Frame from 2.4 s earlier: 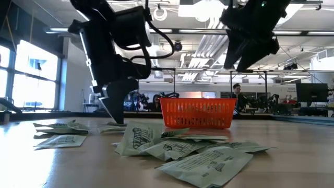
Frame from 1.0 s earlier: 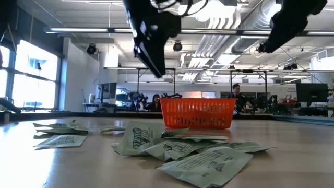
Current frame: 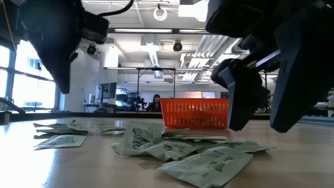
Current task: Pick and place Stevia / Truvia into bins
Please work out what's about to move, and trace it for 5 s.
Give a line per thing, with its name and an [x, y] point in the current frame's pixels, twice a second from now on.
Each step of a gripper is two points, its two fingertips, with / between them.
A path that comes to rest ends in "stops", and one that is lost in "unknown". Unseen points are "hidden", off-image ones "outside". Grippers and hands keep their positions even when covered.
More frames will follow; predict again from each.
green Stevia packet: [237, 147] [233, 147] [253, 137] [221, 94] hidden hidden hidden hidden hidden hidden hidden
green Stevia packet: [113, 130] [113, 130] [113, 130] [113, 130] [113, 130] [113, 130] [113, 130] [118, 128] [132, 111] [150, 84] [170, 68]
green Stevia packet: [197, 137] [191, 137] [208, 135] [209, 138] stops
robot's left gripper: [68, 93]/[68, 92] [69, 89]/[67, 89] [84, 89]/[83, 90] [101, 89]/[102, 87] [115, 83]/[118, 79] [115, 106]/[126, 98] [116, 125]/[127, 119] [115, 135]/[124, 137] [126, 122]/[131, 127] [155, 97]/[155, 97] [186, 67]/[186, 67]
robot's right gripper: [274, 125]/[234, 130] [239, 154]/[225, 147] [265, 156]/[262, 153] [222, 68]/[223, 68] [200, 83]/[202, 84] [221, 75]/[222, 75] [246, 85]/[249, 85] [244, 83]/[247, 82] [244, 82]/[250, 80] [249, 74]/[258, 75] [255, 64]/[263, 65]

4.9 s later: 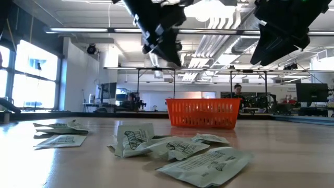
green Stevia packet: [165, 62] [190, 92] hidden hidden hidden hidden hidden hidden hidden hidden hidden
green Stevia packet: [210, 139] [210, 139] [210, 139] [210, 139] [210, 139] [214, 127] [208, 64] hidden hidden hidden hidden
robot's left gripper: [181, 66]/[181, 66] [195, 89]/[199, 87] [148, 68]/[154, 64] [93, 65]/[98, 60] [81, 66]/[85, 63] [83, 66]/[87, 63] [92, 64]/[97, 62] [93, 78]/[100, 74] [73, 88]/[75, 88] [32, 109]/[29, 108] [19, 129]/[17, 128]
robot's right gripper: [253, 64]/[261, 66] [256, 64]/[263, 67] [234, 65]/[230, 73] [212, 103]/[191, 105] [230, 148]/[205, 142] [225, 136]/[223, 136] [214, 63]/[214, 63] [213, 87]/[217, 89] [233, 87]/[234, 88] [250, 84]/[247, 84] [260, 85]/[260, 85]

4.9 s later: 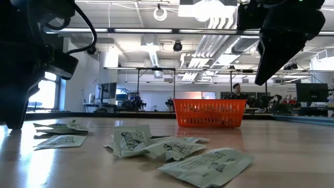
green Stevia packet: [71, 126] [71, 126] [71, 126] [70, 126] [65, 124] [92, 91] [186, 69] hidden hidden hidden hidden
green Stevia packet: [63, 131] [63, 131] [63, 131] [61, 131] [55, 130] [69, 131] stops
robot's left gripper: [17, 130]/[14, 130] [47, 101]/[49, 95] [51, 115]/[55, 110] [50, 123]/[52, 121] [50, 128]/[50, 130] [87, 91]/[87, 90] [181, 71]/[182, 71] [179, 96]/[184, 94] [92, 72]/[97, 71] [58, 113]/[72, 113] [58, 127]/[71, 132]
robot's right gripper: [259, 84]/[258, 84] [259, 84]/[260, 84] [258, 84]/[259, 83] [260, 85]/[260, 84] [262, 86]/[262, 84] [255, 80]/[258, 79] [275, 61]/[278, 62] [274, 60]/[277, 62] [256, 67]/[259, 70] [244, 82]/[245, 85] [244, 82]/[246, 85]

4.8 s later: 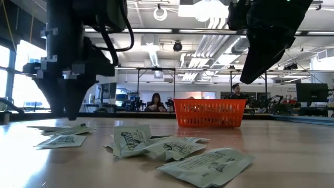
green Stevia packet: [50, 128] [57, 126] [104, 111] [161, 93] [195, 83] hidden hidden hidden hidden hidden hidden
green Stevia packet: [73, 127] [75, 127] [84, 127] [94, 127] [101, 127] [101, 127] [101, 127] [102, 127] [105, 128] [104, 127] [109, 127]
robot's left gripper: [61, 117]/[75, 120] [67, 130]/[74, 133] [103, 124]/[103, 125] [177, 74]/[177, 74] [196, 89]/[201, 87] [133, 80]/[139, 78] [103, 98]/[108, 99] [105, 109]/[112, 111] [106, 125]/[112, 129] [112, 116]/[118, 117] [115, 126]/[120, 128]
robot's right gripper: [243, 82]/[246, 85] [245, 83]/[247, 85] [248, 85]/[251, 87] [261, 73]/[268, 75] [267, 73]/[274, 76] [249, 74]/[253, 77] [242, 77]/[243, 79] [241, 76]/[243, 79] [242, 76]/[245, 80] [244, 77]/[247, 81] [245, 79]/[248, 82]

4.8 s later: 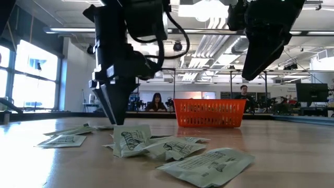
green Stevia packet: [106, 127] [112, 126] [114, 126] [115, 126] [115, 126] [136, 120] [195, 68] hidden hidden hidden hidden
green Stevia packet: [72, 131] [72, 131] [72, 131] [72, 131] [72, 131] [72, 131] [72, 131] [72, 131] [72, 131] [71, 131] [88, 126]
robot's left gripper: [114, 123]/[121, 125] [125, 123]/[127, 124] [157, 91]/[157, 91] [121, 108]/[131, 109] [117, 127]/[125, 129] [135, 122]/[135, 122] [194, 73]/[194, 73] [171, 91]/[180, 89] [105, 92]/[111, 95] [76, 124]/[85, 129] [81, 137]/[86, 141]
robot's right gripper: [245, 77]/[248, 81] [243, 79]/[247, 82] [249, 66]/[256, 68] [268, 73]/[272, 75] [254, 72]/[260, 76] [253, 71]/[261, 75] [271, 68]/[279, 72] [278, 67]/[283, 71] [260, 66]/[264, 70] stops

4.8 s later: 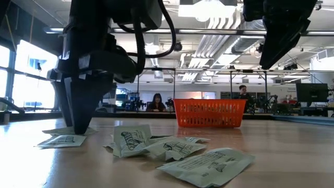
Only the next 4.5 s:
green Stevia packet: [70, 131] [115, 119] [160, 107] [196, 98] hidden hidden hidden hidden hidden hidden
robot's left gripper: [71, 136]/[80, 141] [131, 116]/[132, 116] [197, 71]/[197, 71] [198, 102]/[199, 102] [192, 104]/[198, 103] [199, 92]/[208, 89] [185, 73]/[196, 69] [147, 74]/[155, 76] [89, 70]/[93, 62] [57, 105]/[18, 101]
robot's right gripper: [263, 66]/[264, 70] [272, 69]/[272, 69] [288, 66]/[291, 68] [290, 68]/[294, 69] [288, 67]/[291, 68] [287, 67]/[291, 68] [287, 67]/[290, 68] [278, 69]/[280, 70] [264, 73]/[264, 75] [258, 76]/[258, 78]

